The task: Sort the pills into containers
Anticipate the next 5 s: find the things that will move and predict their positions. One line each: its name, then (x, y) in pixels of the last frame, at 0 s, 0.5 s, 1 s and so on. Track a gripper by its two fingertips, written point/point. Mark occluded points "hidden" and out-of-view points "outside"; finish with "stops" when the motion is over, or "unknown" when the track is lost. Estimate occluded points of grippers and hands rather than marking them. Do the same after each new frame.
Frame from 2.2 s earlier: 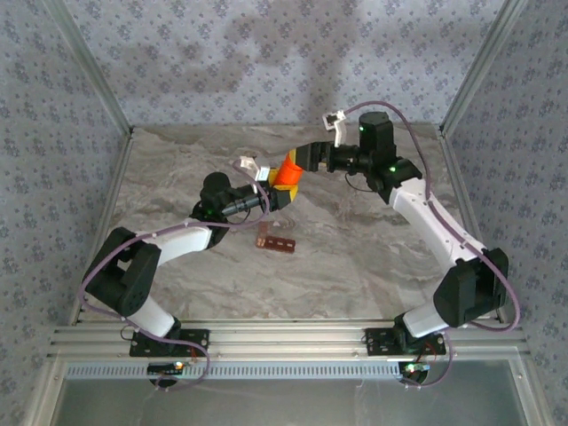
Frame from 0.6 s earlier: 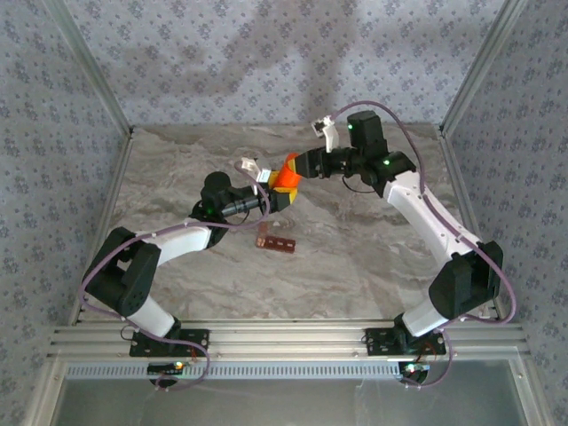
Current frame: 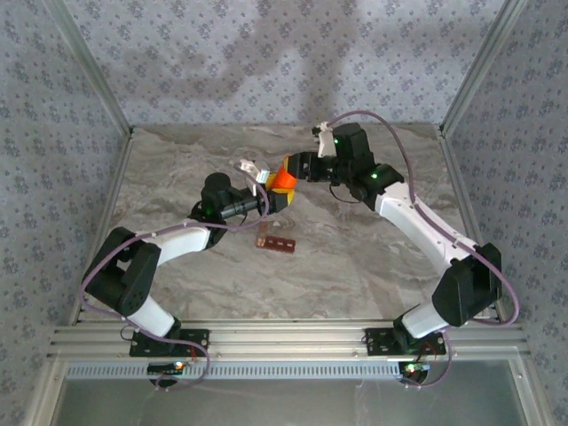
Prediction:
robot's right gripper: (287, 165)/(297, 165) (286, 162)/(296, 164) (285, 163)/(296, 164) (283, 166)/(300, 168) (297, 158)/(318, 159) (314, 139)/(328, 138) (292, 167)/(306, 161) (290, 172)/(301, 167) (292, 170)/(299, 167) (288, 172)/(297, 172) (287, 169)/(297, 172)

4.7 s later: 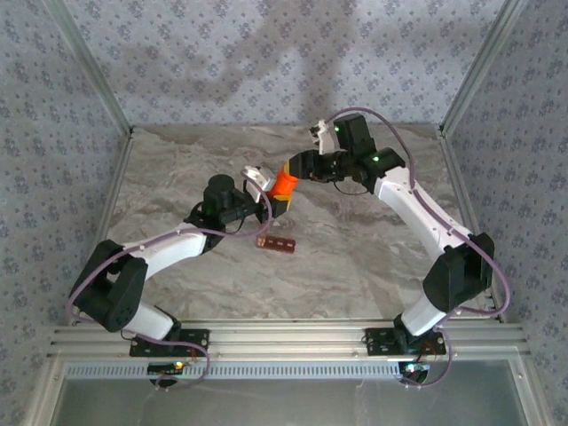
orange pill bottle: (283, 186) (286, 185) (283, 183) (275, 181) (258, 175) (248, 170) (247, 170) (249, 172) (251, 173) (253, 175) (282, 177)
orange bottle cap: (290, 171) (296, 170) (291, 204) (286, 212) (281, 211) (280, 211) (280, 211) (286, 207) (294, 202) (301, 196) (328, 169)
robot's left gripper: (282, 185)/(291, 196) (285, 182)/(294, 194) (284, 183)/(290, 194) (281, 185)/(288, 197) (260, 175)/(269, 186) (247, 169)/(257, 180) (247, 170)/(257, 181) (247, 170)/(257, 181) (247, 170)/(257, 181) (255, 176)/(264, 186) (287, 178)/(294, 189)
robot's right gripper: (287, 171)/(296, 173) (290, 162)/(306, 168) (317, 150)/(333, 153) (320, 182)/(338, 188) (291, 194)/(312, 191) (275, 207)/(296, 199) (271, 208)/(292, 199) (272, 212)/(289, 204) (274, 212)/(285, 206) (294, 195)/(306, 191) (332, 158)/(344, 158)

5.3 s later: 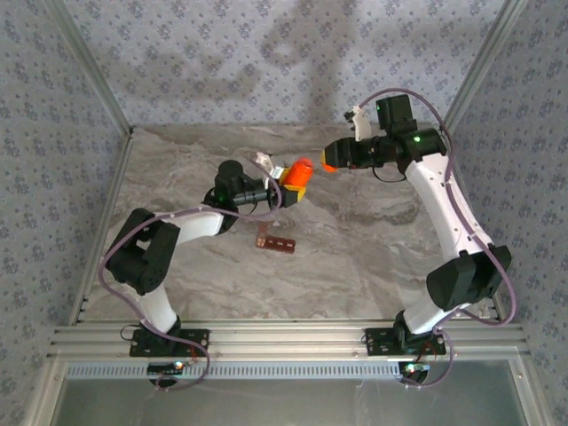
orange pill bottle: (296, 176) (304, 184) (305, 187) (305, 189) (304, 191) (301, 192) (301, 191) (304, 187) (305, 181) (301, 173) (300, 170)
orange bottle cap: (329, 162) (327, 168) (322, 174) (321, 178) (318, 179) (314, 181) (310, 179) (310, 176) (313, 166) (308, 158) (304, 156)
robot's left gripper: (299, 177)/(305, 188) (307, 183)/(310, 196) (308, 189)/(311, 203) (307, 189)/(310, 202) (306, 190)/(310, 203) (304, 192)/(307, 205) (302, 194)/(306, 206) (306, 185)/(311, 198) (308, 179)/(313, 192) (305, 171)/(310, 183) (305, 171)/(309, 182)
robot's right gripper: (324, 158)/(335, 158) (321, 163)/(330, 163) (316, 171)/(325, 170) (315, 176)/(324, 176) (311, 176)/(319, 177) (307, 178)/(316, 180) (302, 176)/(312, 180) (298, 171)/(313, 176) (300, 162)/(322, 168) (322, 140)/(342, 143) (310, 142)/(328, 139)

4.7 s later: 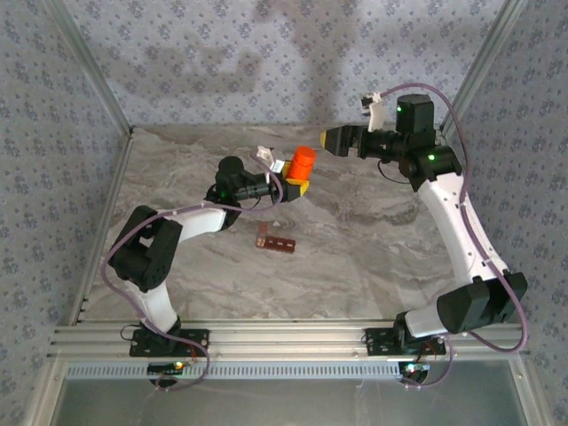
orange pill bottle: (299, 170) (300, 170) (300, 171) (299, 173) (297, 175) (297, 176) (298, 173) (299, 174) (299, 176) (300, 177) (298, 181)
robot's right gripper: (322, 137)/(342, 137) (302, 148)/(320, 145) (297, 153)/(310, 150) (297, 154)/(306, 151) (294, 156)/(305, 154) (294, 157)/(306, 158) (296, 141)/(318, 145) (308, 144)/(325, 139) (297, 161)/(311, 155) (300, 161)/(309, 157) (299, 164)/(310, 162)

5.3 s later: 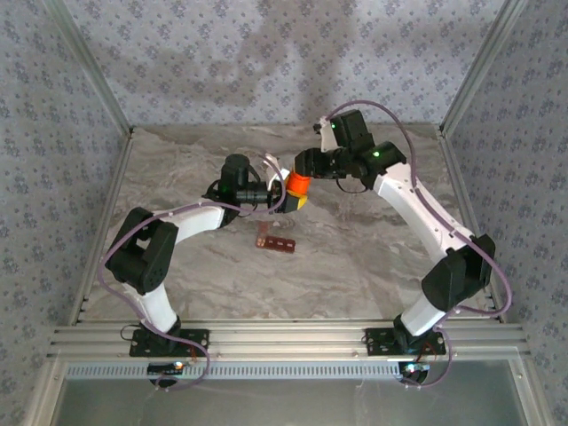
robot's right gripper: (296, 168)/(308, 168) (298, 165)/(314, 168) (314, 149)/(334, 150) (305, 160)/(322, 150) (298, 169)/(310, 159) (298, 170)/(308, 165) (294, 170)/(306, 169) (296, 167)/(309, 167) (296, 163)/(318, 164) (310, 160)/(329, 150) (301, 163)/(318, 151)

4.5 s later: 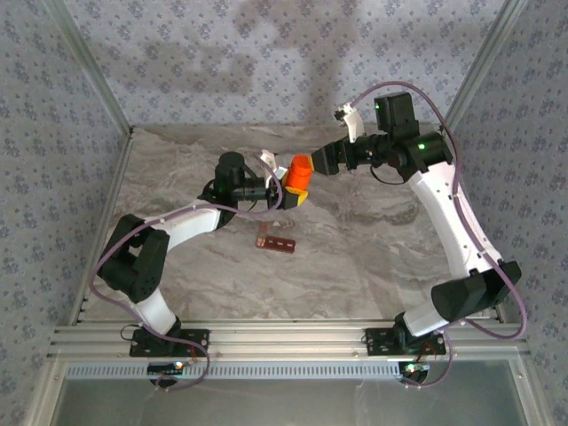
robot's right gripper: (310, 160)/(329, 150) (301, 163)/(318, 152) (299, 166)/(310, 158) (297, 164)/(307, 160) (295, 163)/(308, 161) (299, 151)/(321, 150) (307, 155)/(324, 145) (300, 162)/(314, 153) (298, 158)/(314, 148) (296, 163)/(311, 151) (298, 166)/(311, 157)

